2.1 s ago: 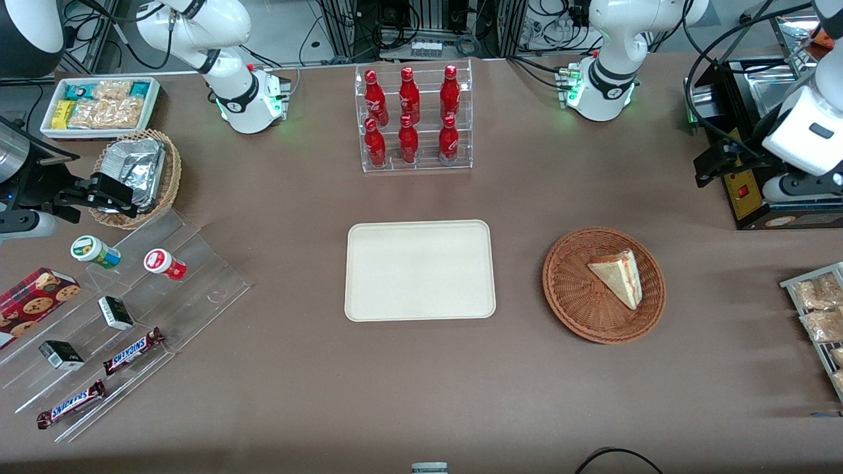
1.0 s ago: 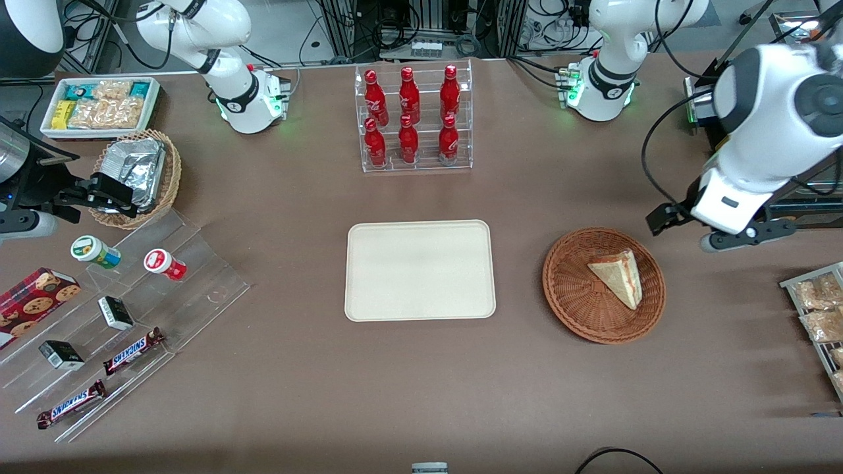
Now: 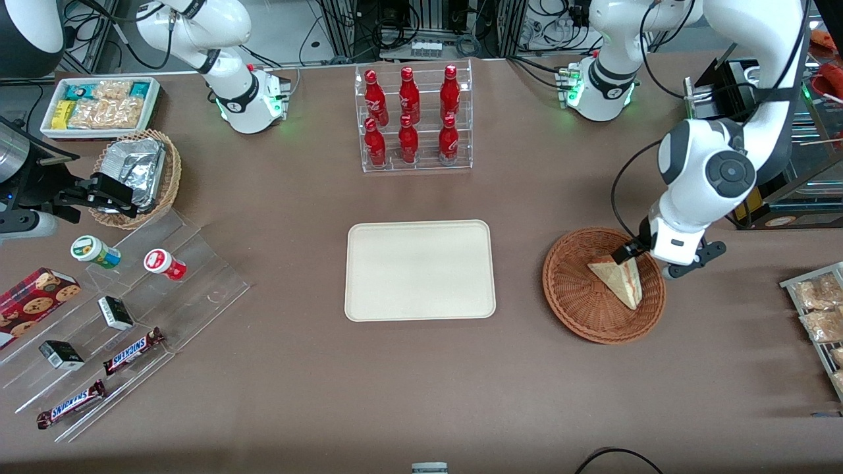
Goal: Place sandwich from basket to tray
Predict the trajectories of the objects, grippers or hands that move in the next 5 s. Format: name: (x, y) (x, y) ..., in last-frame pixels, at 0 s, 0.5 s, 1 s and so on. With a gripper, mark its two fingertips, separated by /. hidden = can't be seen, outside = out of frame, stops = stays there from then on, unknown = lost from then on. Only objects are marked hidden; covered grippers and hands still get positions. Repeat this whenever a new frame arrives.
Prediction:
triangular sandwich: (619, 276) (619, 276) (619, 276) (619, 278) (618, 274) (604, 266) (553, 257) (501, 248) (467, 251) (454, 256) (455, 265)
gripper: (619, 261)/(651, 244) (634, 272)/(660, 250) (619, 277)/(642, 253) (611, 280)/(629, 262) (617, 274)/(625, 266) (607, 256)/(612, 253) (548, 240)/(554, 238) (496, 226)/(502, 226) (464, 236)/(470, 236) (451, 241)/(456, 242) (454, 251)/(459, 251)

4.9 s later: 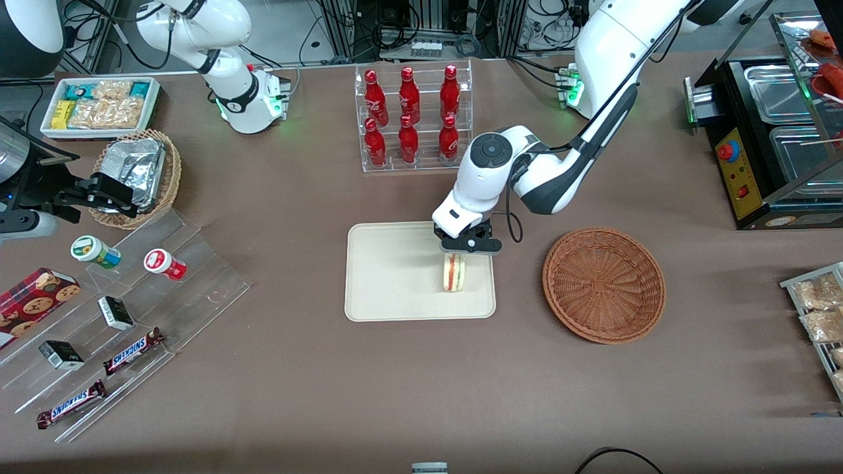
gripper: (453, 249)/(459, 250) (455, 259)/(460, 259) (457, 258)/(462, 258) (463, 252)/(468, 252) (457, 249)/(462, 249) (454, 251)/(459, 251) (452, 253)/(457, 253) (450, 254)/(457, 254) (439, 254)/(468, 253) (441, 252)/(477, 250) (473, 256)/(513, 250)

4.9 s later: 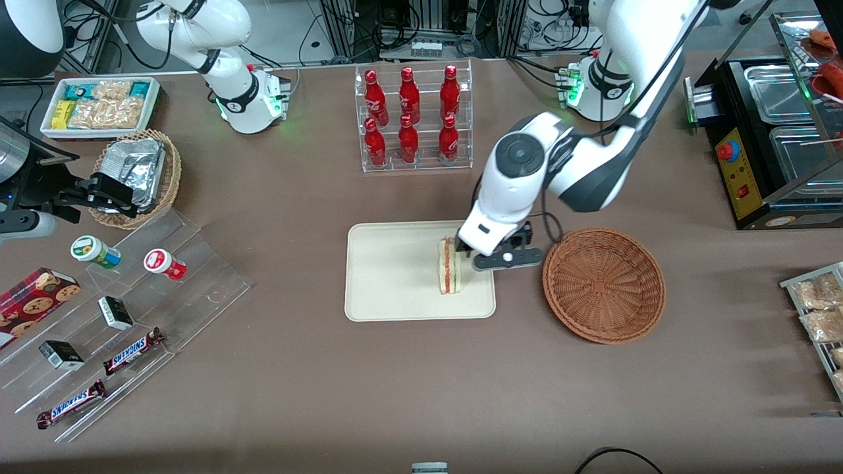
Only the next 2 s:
gripper: (469, 255)/(508, 250) (515, 260)/(559, 250) (621, 254)/(672, 248) (681, 209)/(737, 206) (698, 162)/(758, 158)

